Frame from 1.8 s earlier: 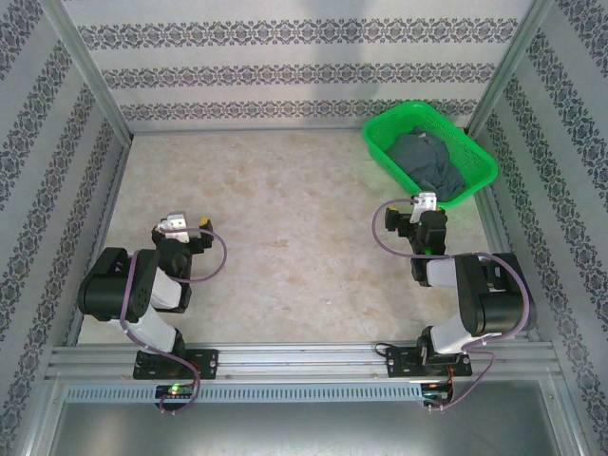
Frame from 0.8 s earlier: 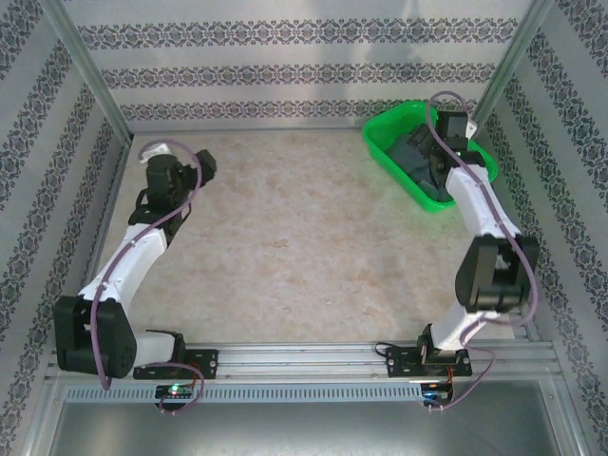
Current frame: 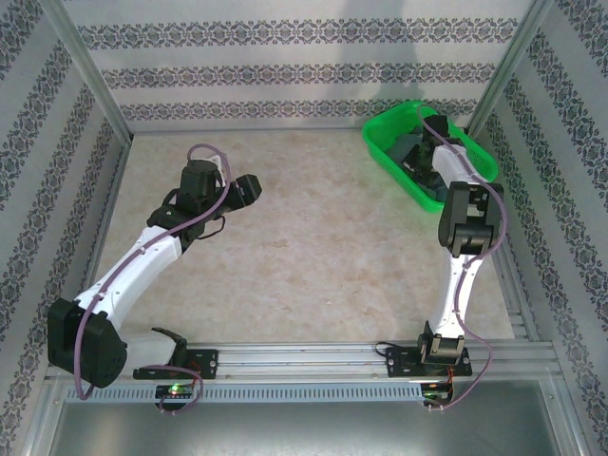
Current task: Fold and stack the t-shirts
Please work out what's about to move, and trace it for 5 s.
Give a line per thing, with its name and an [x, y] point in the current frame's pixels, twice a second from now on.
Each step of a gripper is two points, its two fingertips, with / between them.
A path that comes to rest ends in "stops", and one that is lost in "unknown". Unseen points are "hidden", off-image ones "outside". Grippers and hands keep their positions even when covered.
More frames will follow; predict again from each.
dark grey t-shirt: [426, 165] [418, 128] [336, 214] [313, 235] [306, 239] [306, 239] [306, 237] [308, 226] [307, 226] [312, 222] [349, 205]
robot's left gripper: [236, 191]/[257, 185] [237, 190]/[254, 183] [198, 192]/[226, 181] [211, 245]/[241, 233] [263, 286]/[292, 296] [295, 286]/[315, 313] [328, 296]/[328, 296] [314, 218]/[315, 219] [301, 230]/[302, 230] [299, 221]/[300, 221] [332, 196]/[333, 197]
robot's right gripper: [415, 170]/[415, 171] [441, 71]/[442, 72] [300, 135]/[302, 136] [337, 184]/[356, 189] [386, 249]/[405, 260] [383, 246]/[400, 259] [388, 239]/[405, 253] [383, 235]/[404, 252] [337, 234]/[353, 260] [340, 236]/[340, 237] [412, 145]/[412, 146]

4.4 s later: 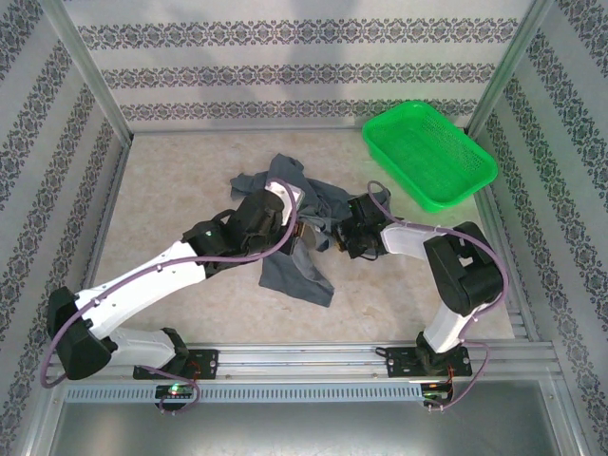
dark grey t-shirt: [304, 225] [342, 209] [379, 192] [362, 199] [307, 222] [275, 235] [276, 235] [276, 234] [277, 224] [277, 207] [275, 195]
robot's left gripper: [300, 223]/[300, 224] [316, 201]/[317, 201] [340, 149]/[341, 149] [206, 210]/[210, 207] [210, 245]/[222, 234] [228, 304]/[242, 290] [244, 290]/[244, 289] [231, 281]/[232, 280] [231, 282]/[231, 282] [192, 211]/[192, 211] [108, 157]/[109, 156]
robot's right gripper: [336, 237]/[337, 241] [394, 160]/[395, 161] [415, 69]/[415, 69] [283, 143]/[298, 151] [340, 200]/[355, 209] [353, 258]/[367, 269] [365, 272]/[376, 285] [370, 300]/[373, 312] [366, 306]/[366, 307] [361, 195]/[362, 195] [405, 121]/[405, 121]

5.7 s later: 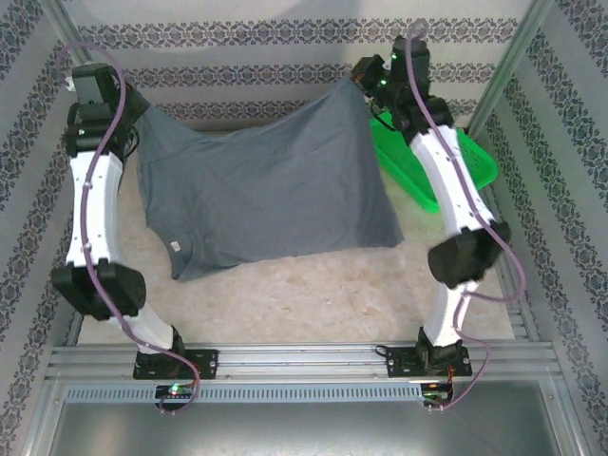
dark grey t-shirt: [269, 188] [228, 116] [230, 131] [272, 191] [278, 206] [281, 208] [282, 210] [283, 212] [284, 214] stops
robot's left gripper: [129, 98]/[130, 98] outside [151, 111]/[151, 111] [171, 220]/[172, 220] [192, 284]/[193, 284] [210, 289]/[211, 289] [241, 295]/[241, 295] [253, 297]/[259, 299] [231, 282]/[253, 280] [199, 307]/[211, 287] [204, 291]/[208, 274]
robot's right gripper: [360, 66]/[360, 67] [392, 5]/[392, 6] [381, 158]/[381, 159] [385, 209]/[386, 209] [400, 242]/[400, 242] [409, 258]/[409, 259] [414, 262]/[414, 262] [418, 258]/[418, 258] [423, 257]/[423, 258] [415, 258]/[416, 258] [411, 257]/[412, 258]

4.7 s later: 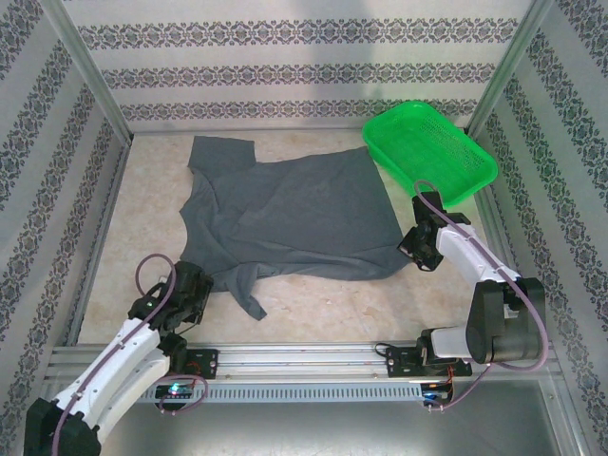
dark grey t-shirt: [284, 217] [283, 214] [276, 204] [273, 207] [264, 205] [230, 179] [252, 202] [278, 224] [282, 224] [281, 219] [272, 207]
robot's left gripper: [200, 306]/[208, 285] [207, 286]/[208, 280] [177, 214]/[177, 214] [132, 206]/[133, 205] [142, 146]/[142, 145] [69, 70]/[69, 69] [163, 258]/[167, 252] [172, 272]/[178, 258] [195, 263]/[199, 256] [175, 220]/[177, 213] [155, 222]/[161, 209]
robot's right gripper: [414, 257]/[414, 258] [411, 258]/[411, 258] [408, 177]/[409, 177] [429, 162]/[429, 163] [370, 104]/[371, 104] [420, 51]/[421, 51] [398, 227]/[399, 228] [392, 223]/[400, 229] [367, 246]/[374, 249] [339, 221]/[346, 225] [335, 202]/[346, 207]

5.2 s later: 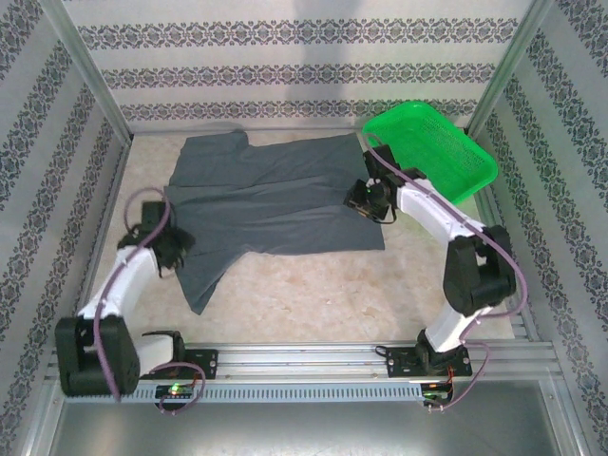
dark grey t-shirt: [269, 202] [266, 201] [266, 201] [266, 200] [266, 201] [267, 204] [272, 213] [273, 216] [274, 214] [275, 208] [275, 203]
robot's left gripper: [180, 253]/[187, 242] [191, 313]/[202, 301] [196, 307]/[197, 306] [187, 283]/[188, 282] [184, 281]/[184, 281] [180, 293]/[180, 293] [166, 295]/[166, 294] [174, 292]/[175, 292] [177, 246]/[177, 246] [171, 223]/[172, 222] [176, 209]/[176, 209]
robot's right gripper: [349, 205]/[360, 211] [365, 232]/[377, 240] [373, 245]/[383, 253] [379, 244]/[387, 252] [378, 242]/[382, 247] [385, 250]/[385, 250] [397, 265]/[397, 266] [395, 266]/[396, 266] [389, 232]/[389, 233] [386, 215]/[387, 215] [383, 212]/[384, 212]

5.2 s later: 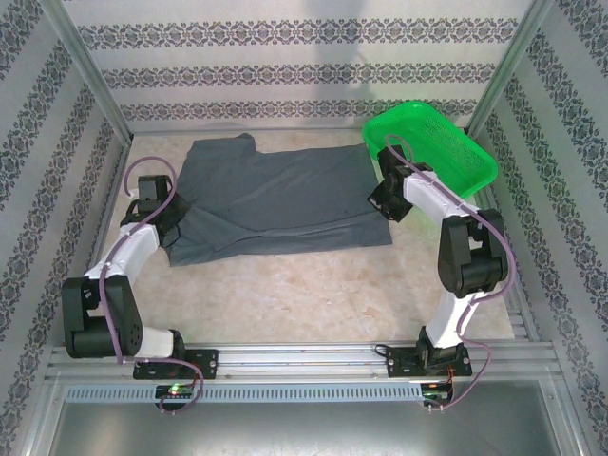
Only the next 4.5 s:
dark grey t-shirt: [275, 200] [275, 200] [275, 199] [275, 199] [275, 199] [275, 199] [275, 199] [277, 208] [279, 223] [281, 237]
robot's left gripper: [177, 208]/[177, 208] [178, 203]/[178, 203] [181, 195]/[181, 195] [175, 192]/[186, 180] [169, 247]/[179, 234] [170, 266]/[178, 253] [172, 253]/[172, 252] [160, 258]/[160, 258] [158, 288]/[158, 288] [155, 294]/[158, 286]
robot's right gripper: [384, 212]/[385, 212] [382, 209]/[383, 209] [381, 208]/[381, 208] [380, 201]/[388, 208] [386, 226]/[398, 237] [382, 235]/[392, 246] [386, 237]/[386, 238] [391, 252]/[392, 252] [401, 277]/[402, 277] [399, 280]/[409, 288]

